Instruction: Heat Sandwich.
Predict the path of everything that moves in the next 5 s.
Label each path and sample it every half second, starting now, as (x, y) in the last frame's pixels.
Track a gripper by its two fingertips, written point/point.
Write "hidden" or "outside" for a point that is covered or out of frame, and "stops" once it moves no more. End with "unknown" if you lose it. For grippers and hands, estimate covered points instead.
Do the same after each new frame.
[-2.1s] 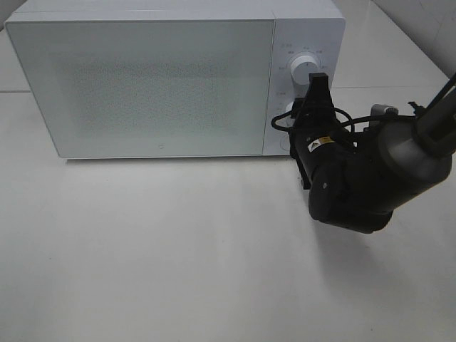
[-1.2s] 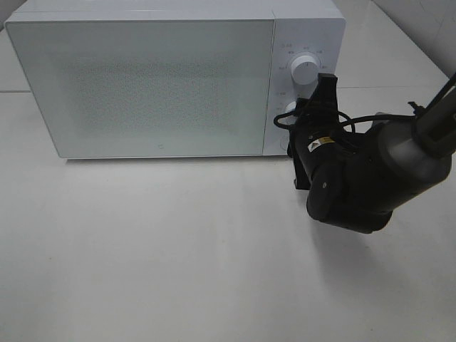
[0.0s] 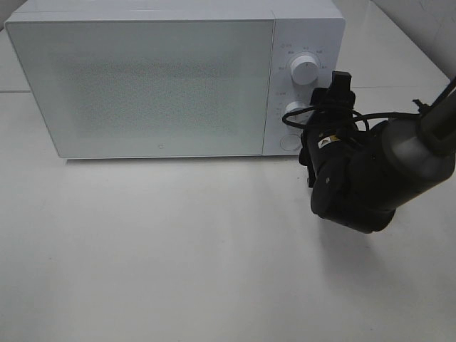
black robot gripper: (318, 94)/(306, 154) (321, 99)/(314, 167) (305, 118)/(313, 180) (273, 153)/(288, 192) (279, 187)/(275, 215) (308, 224)/(298, 260) outside outside outside outside outside

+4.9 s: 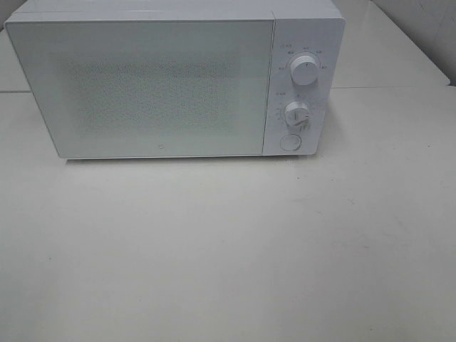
black robot gripper: outside outside outside outside outside (327, 155)/(320, 180) (295, 151)/(291, 173) (291, 145)/(297, 168) (308, 143)/(313, 178) (307, 156)/(310, 169) (297, 151)/(299, 161)

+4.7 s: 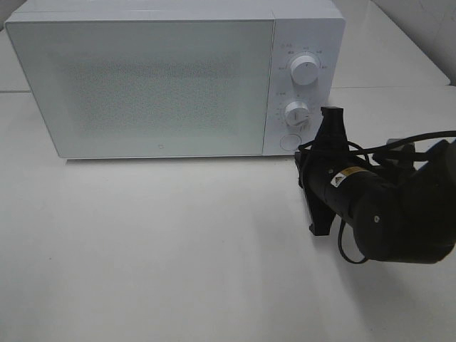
white microwave door: (148, 89) (148, 89) (147, 90) (134, 109) (121, 127) (107, 146) (89, 159) (83, 165) stops
black robot gripper: (300, 155)/(302, 167) (294, 147)/(295, 157) (288, 140)/(289, 147) (288, 140)/(289, 147) (287, 140)/(289, 147) (287, 140)/(289, 147) (290, 142)/(292, 149) (293, 144)/(296, 154) (278, 141)/(291, 175) (263, 150)/(288, 192) (276, 186)/(303, 209)

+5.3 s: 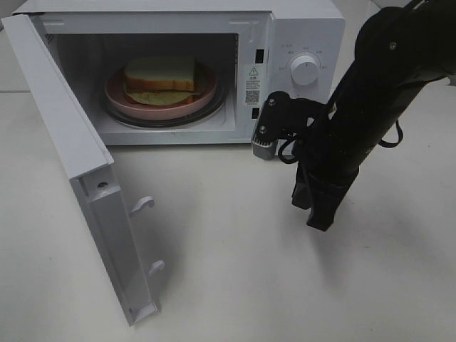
pink plate with sandwich: (161, 88) (161, 88) (161, 88) (161, 88) (161, 88) (161, 88) (161, 88) (161, 88) (162, 90) (166, 95) (172, 93)
black robot gripper: (298, 201)/(318, 224) (306, 181)/(356, 204) (295, 181)/(333, 180) (272, 169)/(309, 171) (239, 157)/(269, 160) (206, 146)/(229, 150) (189, 133)/(205, 141) (180, 122)/(192, 134) (184, 118)/(191, 133) (184, 118)/(191, 132) (190, 117)/(196, 130)

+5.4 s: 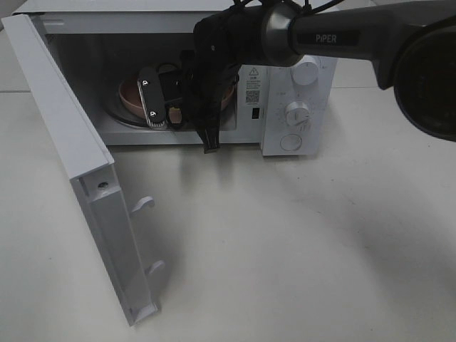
pink plate with sandwich: (177, 93) (172, 102) (167, 111) (177, 121) (191, 133) (241, 154) (298, 170) (355, 168) (411, 157) (447, 146) (445, 148)
black robot gripper: (195, 116)/(201, 129) (200, 123)/(206, 136) (202, 129)/(209, 142) (220, 138)/(225, 152) (240, 148)/(245, 162) (298, 174)/(302, 192) (358, 195)/(362, 217) (407, 200)/(409, 222) (447, 195)/(448, 215) (453, 173)/(455, 191) (427, 167)/(428, 186)

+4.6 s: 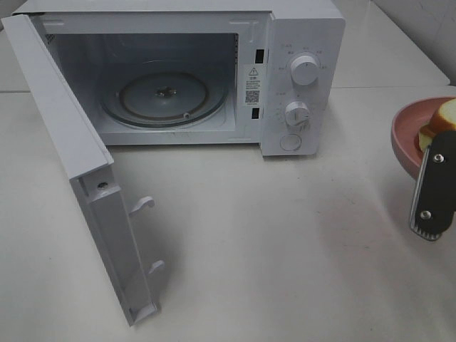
pink plate with sandwich: (453, 144) (443, 150) (453, 162) hidden hidden (455, 211) (455, 215) stops
black robot gripper: (452, 167)/(455, 185) (420, 167)/(422, 187) (422, 170)/(419, 188) (438, 174)/(434, 192) (449, 183)/(444, 201) (442, 209)/(436, 226) (436, 219)/(429, 236) (436, 215)/(423, 236) (434, 212)/(414, 228) (431, 208)/(404, 220) (439, 206)/(403, 216)

